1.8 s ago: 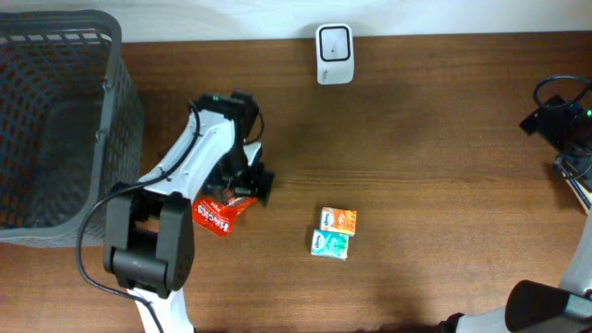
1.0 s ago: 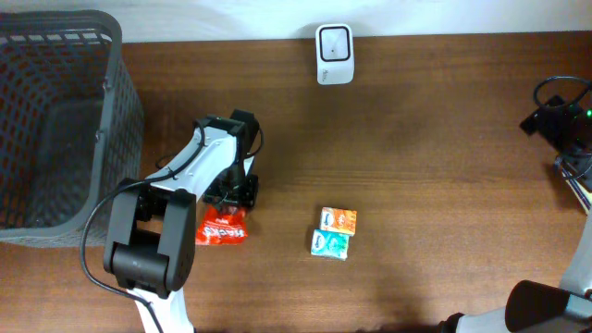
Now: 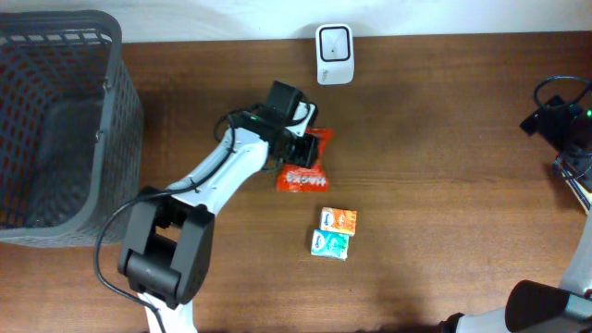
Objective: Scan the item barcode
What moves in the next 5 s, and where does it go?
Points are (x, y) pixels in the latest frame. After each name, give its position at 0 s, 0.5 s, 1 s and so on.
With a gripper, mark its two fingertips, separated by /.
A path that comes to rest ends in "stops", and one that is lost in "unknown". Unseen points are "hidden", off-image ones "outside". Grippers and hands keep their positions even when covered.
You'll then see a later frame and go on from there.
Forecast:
red Hacks candy bag: (304, 162) (310, 159) (316, 156) (312, 158) (306, 162) (296, 164) (287, 165) (284, 167) (277, 175) (286, 175) (300, 173)
robot's left gripper: (292, 150)/(318, 156) (308, 126)/(308, 126) (317, 148)/(317, 148) (318, 138)/(318, 138) (329, 146)/(329, 146) (320, 143)/(320, 143) (289, 139)/(289, 139) (290, 153)/(290, 153) (281, 155)/(281, 155) (279, 175)/(279, 175) (305, 165)/(305, 165)

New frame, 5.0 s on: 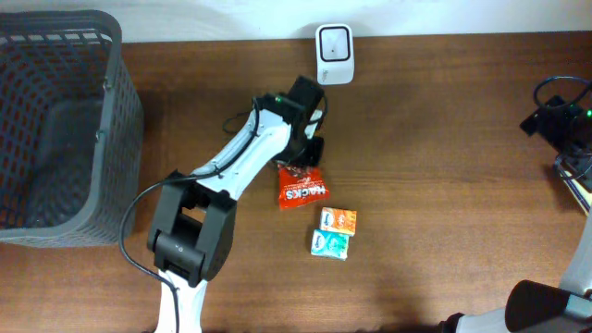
red Hacks candy bag: (300, 173) (299, 172) (299, 172) (299, 172) (299, 172) (299, 172) (301, 174) (309, 162) (314, 139) (314, 144) (319, 138)
robot's left gripper: (305, 165)/(305, 165) (229, 119)/(276, 125) (180, 119)/(227, 116) (178, 126)/(224, 120) (173, 131)/(219, 125) (163, 134)/(209, 126) stops
robot's right gripper: (534, 134)/(577, 175) (534, 134)/(577, 175) (531, 112)/(571, 154) (359, 132)/(401, 144) (290, 167)/(313, 163) (294, 171)/(311, 167) (302, 169)/(303, 169) (314, 154)/(314, 154) (320, 137)/(320, 137) (320, 145)/(320, 145) (322, 141)/(322, 141)

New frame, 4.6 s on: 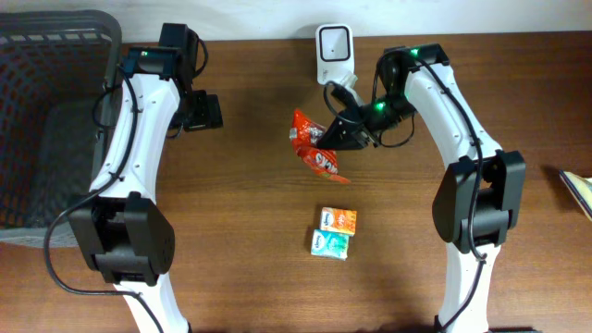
red Hacks candy bag: (314, 147) (320, 136) (334, 70) (329, 58) (349, 55) (475, 79) (585, 169) hidden (589, 248) hidden hidden
robot's left gripper: (163, 135)/(209, 127) (163, 131)/(209, 123) (165, 123)/(211, 114) (166, 123)/(211, 113) (166, 123)/(211, 113) (166, 123)/(211, 113) (166, 123)/(211, 113) (166, 123)/(211, 113) (166, 123)/(211, 113) (173, 125)/(218, 115) (266, 165)/(308, 164)
robot's right gripper: (321, 148)/(321, 148) (328, 134)/(328, 134) (342, 65)/(342, 65) (335, 42)/(335, 42) (347, 50)/(347, 50) (507, 67)/(507, 67) outside outside outside (457, 162)/(498, 196) (436, 164)/(477, 194)

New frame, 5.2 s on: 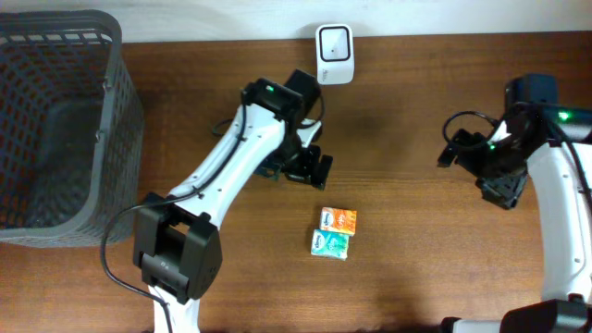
orange tissue pack: (339, 221) (339, 221) (339, 221) (338, 219) (336, 212) (336, 203) (336, 203) (336, 203) (336, 203) (336, 203) (337, 195)
robot's left gripper: (278, 178)/(321, 188) (276, 205)/(317, 214) (315, 216)/(343, 225) (319, 215)/(334, 221) (325, 201)/(325, 201) (326, 153)/(326, 153) (312, 122)/(312, 122) (302, 143)/(317, 151) (293, 161)/(326, 173) (318, 213)/(338, 219) (329, 209)/(342, 209)
robot's right gripper: (444, 165)/(485, 196) (510, 171)/(542, 214) stops

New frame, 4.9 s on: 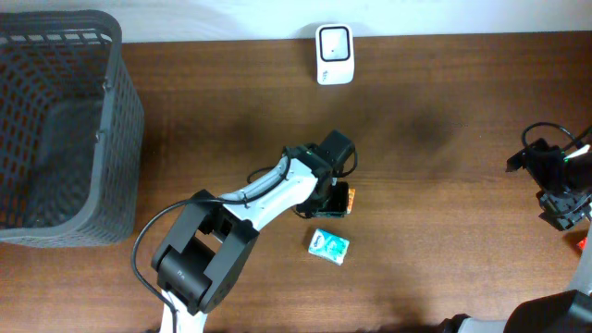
orange tissue pack: (337, 199) (337, 168) (338, 167) (338, 167) hidden (338, 168) (344, 158) (345, 162) stops
robot's left gripper: (326, 212)/(341, 212) (318, 174)/(334, 175) (332, 153)/(343, 150) (313, 180)/(333, 167) (337, 177)/(354, 165) (333, 182)/(345, 168) (340, 170)/(340, 170) (338, 163)/(338, 163) (312, 174)/(328, 169) (260, 150)/(301, 150) (246, 150)/(287, 151)
robot's right gripper: (510, 171)/(542, 214) (510, 171)/(542, 214) (510, 171)/(542, 214) (510, 171)/(542, 214) (509, 171)/(542, 214) (509, 171)/(542, 214) (510, 171)/(542, 214) (509, 171)/(542, 214) (509, 171)/(542, 214) (508, 155)/(536, 198) (422, 174)/(447, 194)

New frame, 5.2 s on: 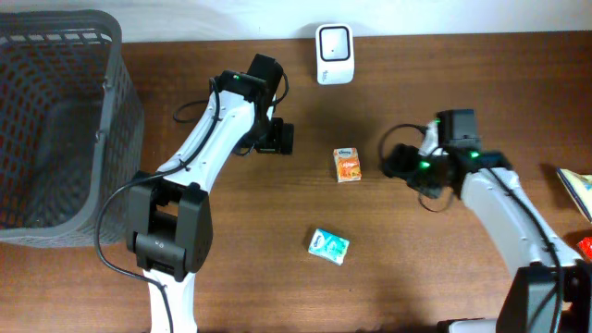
orange tissue pack: (347, 165) (347, 165) (346, 163) (345, 163) (343, 165) hidden hidden hidden hidden hidden (388, 157)
robot's left gripper: (241, 150)/(283, 151) (239, 153)/(281, 154) (239, 152)/(281, 154) (239, 152)/(281, 154) (239, 152)/(281, 154) (239, 152)/(282, 153) (239, 152)/(281, 154) (239, 152)/(281, 154) (239, 152)/(281, 154) (239, 153)/(281, 154) (309, 144)/(312, 144)
robot's right gripper: (380, 164)/(408, 178) (354, 163)/(376, 170) (354, 164)/(370, 168) (348, 162)/(356, 164) (367, 168)/(367, 168) (394, 143)/(394, 143) (383, 156)/(384, 156) (371, 162)/(371, 162) (382, 135)/(382, 135) (382, 151)/(382, 151) (424, 129)/(463, 149)

